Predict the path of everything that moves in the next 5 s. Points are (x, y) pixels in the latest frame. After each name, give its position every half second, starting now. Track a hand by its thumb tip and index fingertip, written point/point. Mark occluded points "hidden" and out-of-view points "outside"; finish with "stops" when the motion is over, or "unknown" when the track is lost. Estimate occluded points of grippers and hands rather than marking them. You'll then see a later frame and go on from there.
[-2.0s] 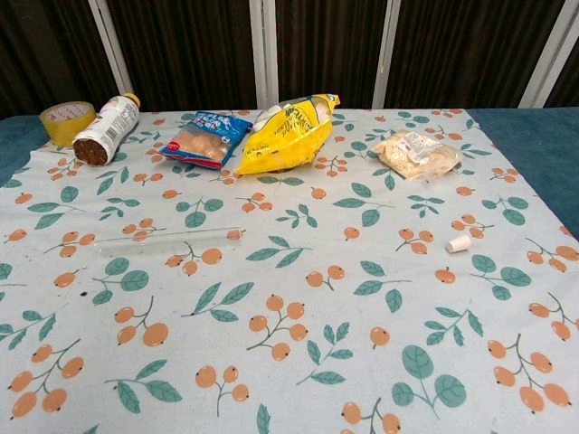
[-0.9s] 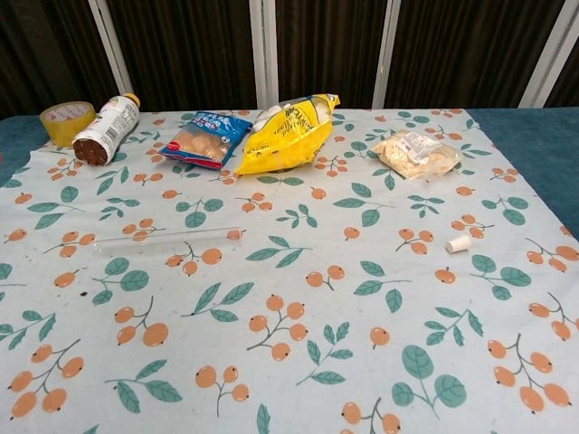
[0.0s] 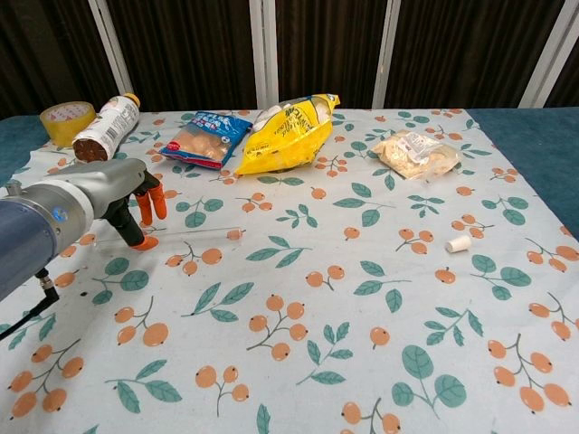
clear glass test tube: (167, 241) (167, 241) (168, 244) (170, 247) (175, 217) (183, 173) (190, 127) (184, 97) (184, 91) (184, 97) (185, 99)
left robot hand: (156, 241)/(162, 216) (165, 250)/(168, 228) (165, 257)/(167, 237) (168, 259)/(169, 243) (174, 227)/(174, 211) (180, 186)/(182, 167) (183, 140)/(185, 121) (177, 110)/(179, 93) (174, 107)/(177, 89) (173, 112)/(177, 94) (175, 114)/(178, 96)
right robot hand: outside outside outside outside outside outside outside (538, 245)/(519, 188) (504, 247)/(486, 205) (490, 249)/(476, 217) (477, 252)/(466, 225)

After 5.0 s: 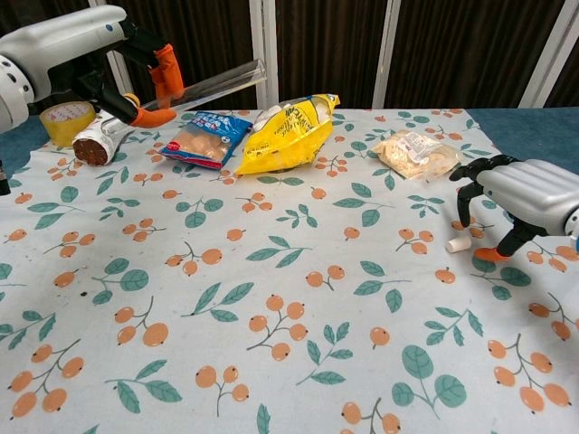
clear glass test tube: (185, 99) (180, 92) (175, 92) (174, 93) (180, 96) (204, 109) (241, 123) (240, 114) (249, 119) (245, 125) (248, 129)
white rubber stopper: (459, 244) (459, 244) (457, 241) (458, 244) (461, 209) (467, 136) (460, 60) (453, 58) (405, 52) (375, 52) (363, 54)
left robot hand: (175, 114)/(178, 96) (170, 108)/(173, 89) (166, 108)/(168, 89) (164, 108)/(166, 90) (170, 110)/(173, 93) (195, 122)/(197, 105) (233, 137)/(233, 119) (233, 130)/(231, 113) (242, 135)/(240, 118) (240, 139)/(237, 123) (244, 144)/(240, 128)
right robot hand: (477, 252)/(466, 225) (466, 252)/(457, 232) (466, 250)/(458, 232) (466, 253)/(459, 236) (470, 220)/(464, 201) (475, 148)/(471, 127) (467, 73)/(465, 49) (461, 69)/(455, 46) (415, 61)/(406, 39) (385, 61)/(375, 40) (374, 62)/(364, 42)

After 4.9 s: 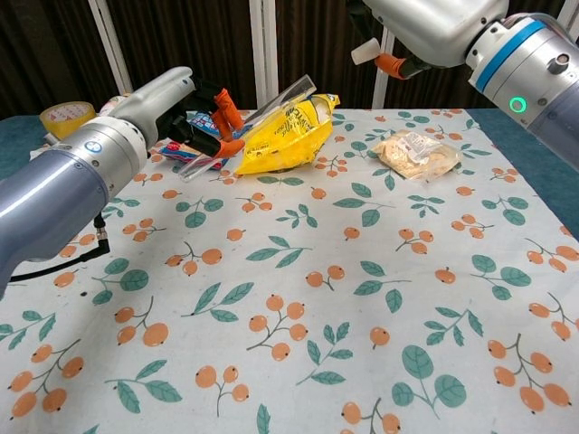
clear glass test tube: (247, 129) (252, 129) (259, 132) (264, 134) (270, 135) (273, 136) (276, 136) stops
white rubber stopper: (365, 52) (355, 62) (356, 70) (354, 73) (353, 76) (355, 77) (357, 78) (357, 78) (356, 77) (356, 77) (354, 82)
left robot hand: (242, 144)/(239, 128) (250, 143)/(244, 128) (256, 146)/(251, 132) (262, 148)/(256, 134) (267, 150)/(261, 136) (270, 150)/(265, 137) (274, 150)/(268, 137) stops
right robot hand: (376, 60)/(366, 40) (365, 71)/(356, 51) (366, 78)/(357, 58) (364, 81)/(355, 61) (364, 84)/(355, 65) (366, 84)/(357, 65) (367, 85)/(358, 66) (367, 86)/(358, 67) (366, 84)/(357, 65) (366, 84)/(357, 65) (364, 88)/(355, 69)

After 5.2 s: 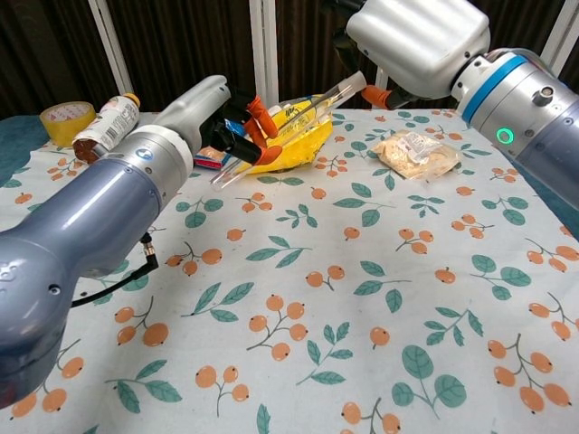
clear glass test tube: (282, 135) (283, 134) (290, 131) (292, 126) (278, 125) (255, 142) (244, 188) (244, 228) (237, 252) (231, 254) (231, 254)
white rubber stopper: (352, 84) (352, 86) (356, 80) (363, 74) (349, 75) (330, 106) (322, 178) (321, 231) (313, 247) (308, 250) (308, 250)
left robot hand: (280, 149)/(274, 136) (281, 148)/(274, 135) (288, 146)/(281, 132) (291, 138)/(284, 125) (277, 138)/(270, 123) (252, 155)/(249, 139) (239, 198)/(241, 181) (240, 236)/(243, 219) (232, 258)/(237, 228) (194, 235)/(211, 154) (103, 174)/(117, 76)
right robot hand: (363, 90)/(354, 71) (362, 91)/(353, 73) (365, 85)/(356, 67) (365, 94)/(319, 20) (388, 91)/(329, 13) (417, 78)/(366, 4) (430, 69)/(387, 0) (431, 70)/(392, 0) (431, 70)/(398, 0) (466, 83)/(441, 2) (566, 124)/(556, 12)

